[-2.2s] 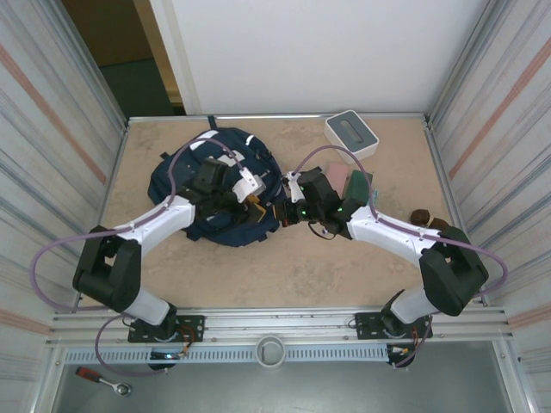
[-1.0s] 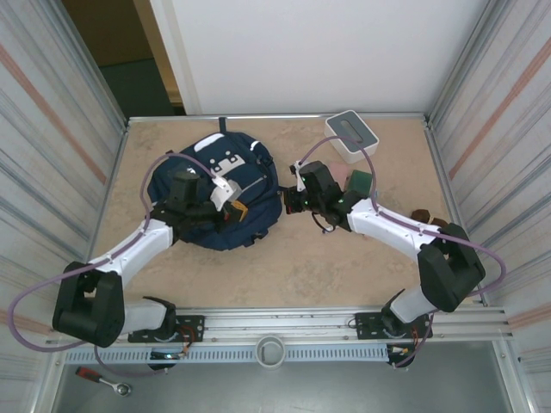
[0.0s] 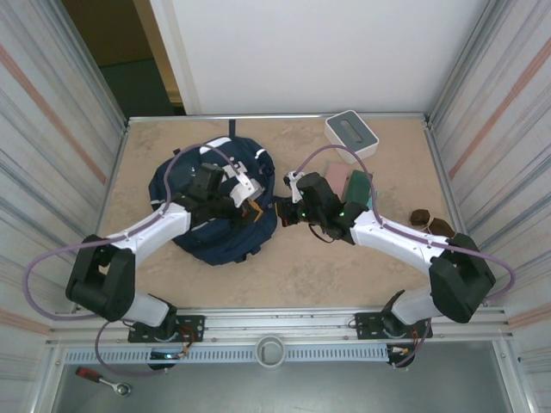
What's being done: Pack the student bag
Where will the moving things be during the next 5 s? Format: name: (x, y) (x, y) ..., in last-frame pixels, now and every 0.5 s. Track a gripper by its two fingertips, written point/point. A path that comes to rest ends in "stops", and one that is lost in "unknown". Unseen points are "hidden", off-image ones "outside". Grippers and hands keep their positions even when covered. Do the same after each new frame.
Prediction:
navy backpack: (216, 199) (217, 200) (218, 202) (219, 204) (235, 196) (238, 182) (233, 179) stops
robot's left gripper: (261, 212)/(261, 212) (249, 216)/(249, 217) (248, 214)/(248, 215) (251, 220)/(251, 220) (252, 218)/(252, 218) (192, 195)/(206, 197) (213, 204)/(235, 207) (235, 210)/(257, 214) (235, 214)/(252, 217) (237, 217)/(248, 219) (238, 218)/(244, 219)
robot's right gripper: (279, 205)/(279, 205) (284, 193)/(285, 193) (284, 185)/(286, 185) (278, 169)/(291, 175) (292, 177)/(292, 177) (268, 215)/(274, 216) (270, 205)/(280, 204) stops

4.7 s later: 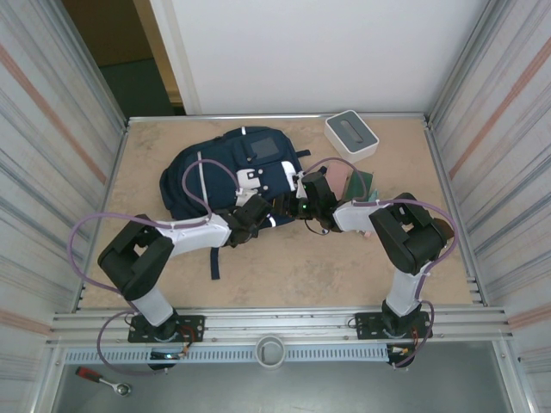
robot's left gripper: (237, 218)/(246, 219) (237, 218)/(244, 219) (238, 219)/(242, 219) (239, 218)/(240, 219) (234, 219)/(235, 219) (225, 218)/(225, 218) (227, 217)/(228, 217) (217, 223)/(217, 223) (217, 222)/(218, 222) (230, 225)/(230, 225) (225, 224)/(226, 224)
robot's right gripper: (274, 205)/(281, 206) (274, 205)/(281, 207) (274, 205)/(281, 207) (274, 205)/(281, 207) (275, 205)/(282, 207) (275, 207)/(284, 208) (277, 219)/(296, 224) (287, 209)/(289, 210) (290, 190)/(293, 190) (270, 211)/(289, 217) (272, 211)/(275, 212)

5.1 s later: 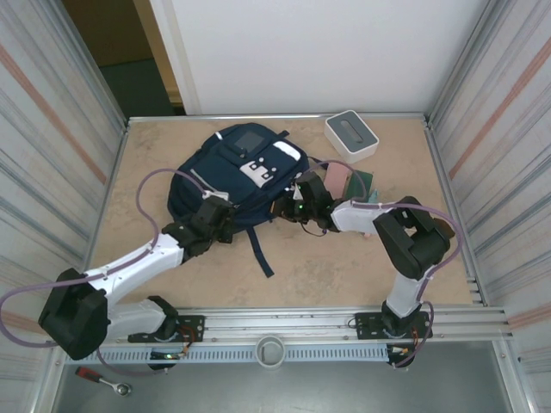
navy backpack: (237, 178) (239, 178) (238, 182) (239, 183) (242, 184) (245, 187) (246, 189) (246, 190) stops
robot's left gripper: (222, 222)/(223, 222) (219, 220)/(220, 220) (230, 229)/(231, 229) (234, 228)/(234, 229) (215, 223)/(216, 223) (217, 221)/(218, 221) (216, 221)/(217, 221) (206, 219)/(206, 219) (212, 226)/(213, 226) (223, 231)/(223, 231) (213, 226)/(214, 226)
robot's right gripper: (275, 208)/(277, 209) (281, 197)/(284, 198) (283, 198)/(295, 200) (265, 215)/(275, 219) (288, 207)/(291, 209) (254, 217)/(268, 204) (240, 221)/(246, 211) (256, 213)/(256, 213) (266, 205)/(267, 205) (252, 220)/(261, 204) (246, 216)/(246, 215)

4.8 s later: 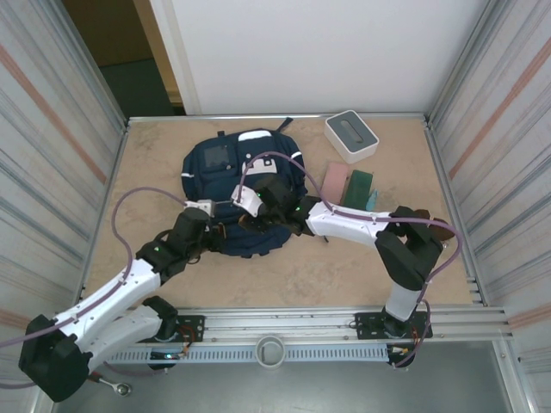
robot's left gripper: (221, 229)/(221, 229) (203, 221)/(204, 221) (206, 221)/(207, 221) (212, 225)/(212, 225) (208, 227)/(208, 227) (195, 213)/(195, 213) (174, 203)/(183, 199) (178, 196)/(194, 191) (195, 183)/(218, 193) (216, 172)/(233, 190) (222, 178)/(224, 180)
robot's right gripper: (242, 218)/(247, 208) (255, 215)/(255, 214) (252, 225)/(258, 212) (230, 233)/(237, 214) (233, 224)/(234, 222) (234, 222)/(234, 221) (230, 219)/(230, 218) (231, 201)/(231, 200) (241, 183)/(241, 183) (238, 183)/(238, 182) (251, 182)/(259, 174)

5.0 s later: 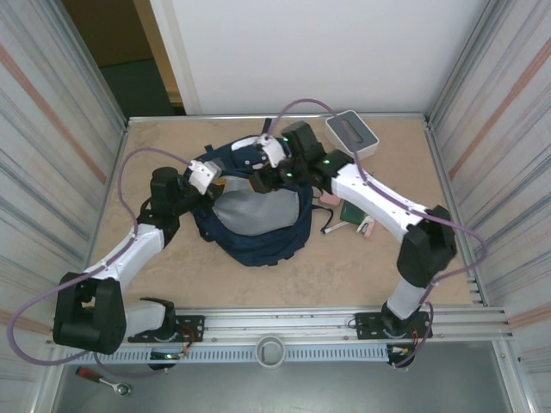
pink case: (334, 184) (334, 184) (334, 184) (332, 184) (330, 185) (327, 185) (315, 187) (298, 193) (270, 209) (261, 206) (251, 203)
robot's left gripper: (222, 178)/(225, 181) (214, 177)/(217, 179) (214, 177)/(217, 179) (215, 178)/(217, 179) (215, 178)/(217, 179) (215, 179)/(218, 180) (215, 178)/(218, 179) (212, 170)/(214, 171) (216, 168)/(218, 169) (217, 164)/(219, 164) (219, 160)/(221, 161)
robot's right gripper: (250, 181)/(258, 174) (324, 170)/(348, 174) (324, 178)/(347, 182) (324, 180)/(346, 183) (314, 181)/(334, 181) (313, 182)/(335, 183) (316, 183)/(334, 184) (284, 202)/(302, 199) (256, 209)/(270, 202) (245, 208)/(259, 197) (234, 204)/(248, 193)

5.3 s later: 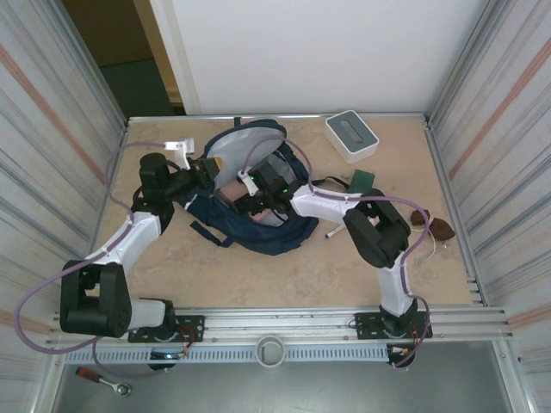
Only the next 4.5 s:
pink case: (245, 201) (239, 200) (232, 200) stops
green case: (356, 196) (356, 196) (356, 196) (356, 196) (356, 196) (356, 196) (355, 195) (327, 195) (298, 201) (280, 201)
robot's left gripper: (219, 161)/(221, 161) (220, 166)/(222, 166) (221, 170)/(222, 170) stops
robot's right gripper: (235, 208)/(255, 194) (242, 210)/(256, 203) (232, 205)/(251, 195) (324, 191)/(353, 192) (345, 201)/(373, 208) (341, 200)/(366, 206) (345, 200)/(363, 205) (329, 192)/(349, 194) (291, 220)/(307, 211) (274, 208)/(289, 198)

